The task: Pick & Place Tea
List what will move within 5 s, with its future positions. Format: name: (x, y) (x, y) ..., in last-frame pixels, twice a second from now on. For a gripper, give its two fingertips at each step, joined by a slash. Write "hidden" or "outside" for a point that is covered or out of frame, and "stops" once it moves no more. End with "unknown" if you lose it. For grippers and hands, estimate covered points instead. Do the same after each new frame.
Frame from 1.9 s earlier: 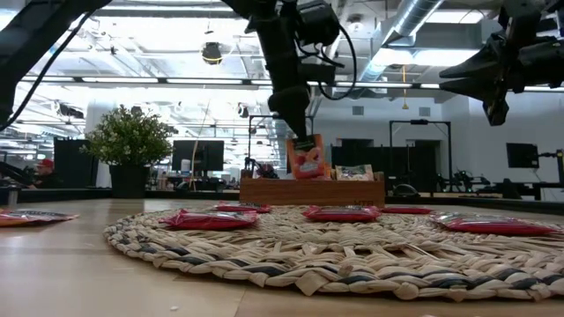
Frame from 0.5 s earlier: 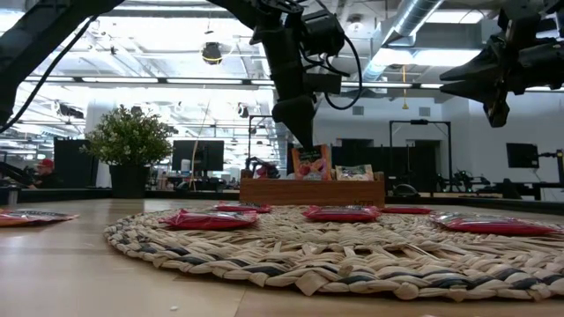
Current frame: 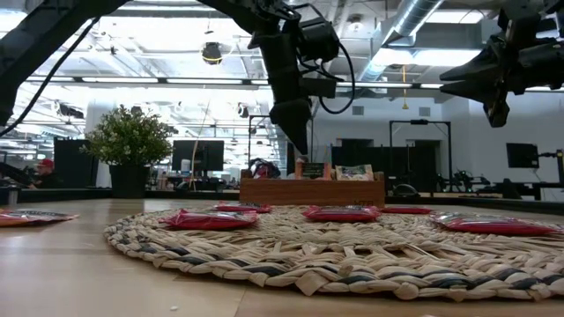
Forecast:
orange tea packet: (26, 217) (26, 217) (26, 217) (26, 217) (26, 217) (26, 217) (26, 217) (25, 217) (26, 215) (30, 213) (39, 212)
robot's left gripper: (306, 151)/(305, 153) (253, 128)/(252, 124) (175, 140)/(172, 133) (106, 146)/(103, 139) (81, 165)/(74, 158) (46, 196)/(34, 193) (56, 207)/(41, 207) (39, 223)/(23, 223) (46, 224)/(32, 225) (48, 222)/(39, 224) (57, 222)/(53, 223)

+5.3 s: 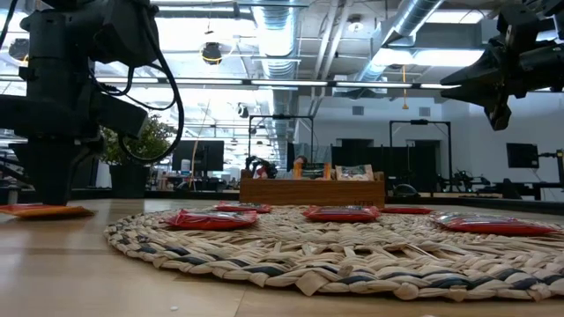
orange tea packet: (44, 210) (52, 213) (70, 196) (156, 145) (215, 149) (274, 153) (309, 164) (311, 174) (311, 178) (312, 178) (313, 182)
robot's left gripper: (59, 222)/(58, 222) (64, 210)/(64, 210) (83, 178)/(83, 178) (155, 121)/(155, 121) (227, 87)/(227, 87) (292, 109)/(292, 109) (305, 144)/(305, 144) (306, 154)/(306, 154) (307, 159)/(307, 159) (310, 159)/(310, 159) (305, 152)/(304, 157)

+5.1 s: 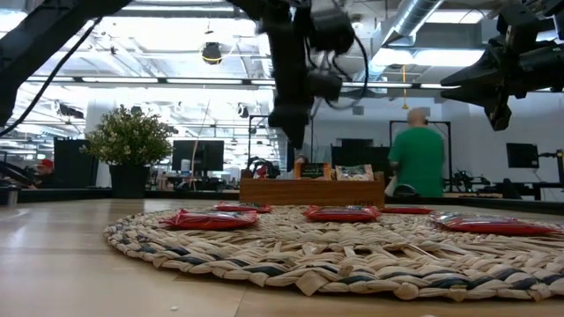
red tea packet: (241, 208) (241, 208) (241, 208) (240, 208) (239, 208) (238, 208) (242, 206) (263, 159) (273, 124) (274, 138) (267, 162)
robot's left gripper: (301, 141)/(299, 148) (269, 113)/(267, 103) (247, 173)/(245, 171) (246, 195)/(243, 197) (244, 202)/(241, 204) (240, 209)/(237, 212) (241, 210)/(241, 210) (256, 136)/(256, 136) (269, 107)/(269, 107) (270, 122)/(270, 122) (262, 145)/(262, 145)
robot's right gripper: (440, 86)/(440, 94) (440, 86)/(440, 94) (440, 86)/(440, 95) (441, 90)/(440, 98) (441, 91)/(441, 99) (442, 97)/(442, 105) stops

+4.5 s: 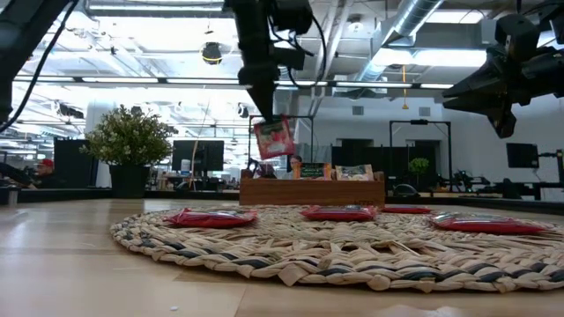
red tea packet: (274, 138) (267, 162) (269, 165) (269, 166) (270, 166) (271, 170) (271, 180) stops
robot's left gripper: (270, 122)/(270, 122) (262, 145)/(262, 145) (264, 149)/(264, 149) (267, 150)/(267, 150) (268, 150)/(268, 150) (272, 149)/(272, 149) (262, 144)/(261, 146) (259, 126)/(256, 121) (228, 148)/(225, 144) (224, 142)/(220, 137) (238, 122)/(232, 112)

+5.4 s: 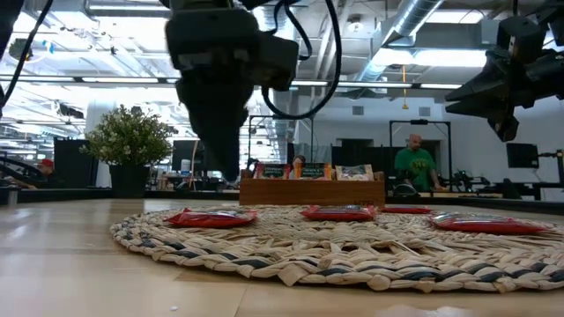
red tea packet: (211, 217) (211, 217) (214, 215) (216, 208) (218, 200) (242, 143) (267, 102) (278, 113) (276, 135) (274, 157) (272, 170)
round woven placemat: (354, 243) (354, 243) (354, 243) (353, 243) (353, 244) (345, 246) (339, 247) stops
robot's left gripper: (235, 179)/(235, 175) (230, 202)/(231, 202) (221, 216)/(220, 218) (215, 219)/(214, 222) (210, 222)/(210, 222) (227, 157)/(227, 157) (268, 102)/(268, 102) (275, 116)/(275, 116) (278, 138)/(278, 138) (271, 151)/(271, 151) (275, 153)/(275, 153)
robot's right gripper: (445, 101)/(445, 110) (448, 109)/(448, 117) (449, 112)/(449, 121) (449, 112)/(449, 121) (449, 112)/(449, 121) (449, 112)/(449, 121) (449, 112)/(449, 121) (449, 114)/(450, 122) (452, 122)/(453, 130) stops

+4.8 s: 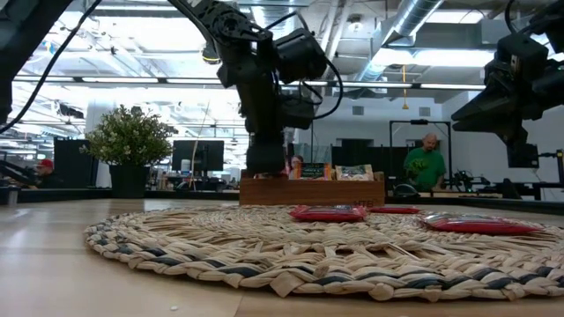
red tea packet: (272, 170) (272, 171) (271, 172) (270, 173) (270, 173) (269, 176) (268, 182) stops
robot's left gripper: (274, 151)/(274, 151) (278, 153)/(278, 153) (278, 158)/(278, 158) (273, 159)/(273, 159) (273, 160)/(273, 160) (274, 159)/(274, 161) (274, 151)/(273, 159) (287, 111)/(288, 119) (302, 106)/(306, 104) (329, 113)/(330, 110) (348, 141)/(352, 141)
robot's right gripper: (452, 121)/(452, 128) (452, 121)/(452, 128) (452, 121)/(452, 129) (452, 121)/(453, 129) (452, 121)/(453, 129) (452, 121)/(452, 129) (452, 121)/(452, 129) (453, 120)/(454, 128) (454, 100)/(452, 109) (456, 106)/(454, 115) (458, 113)/(456, 122)

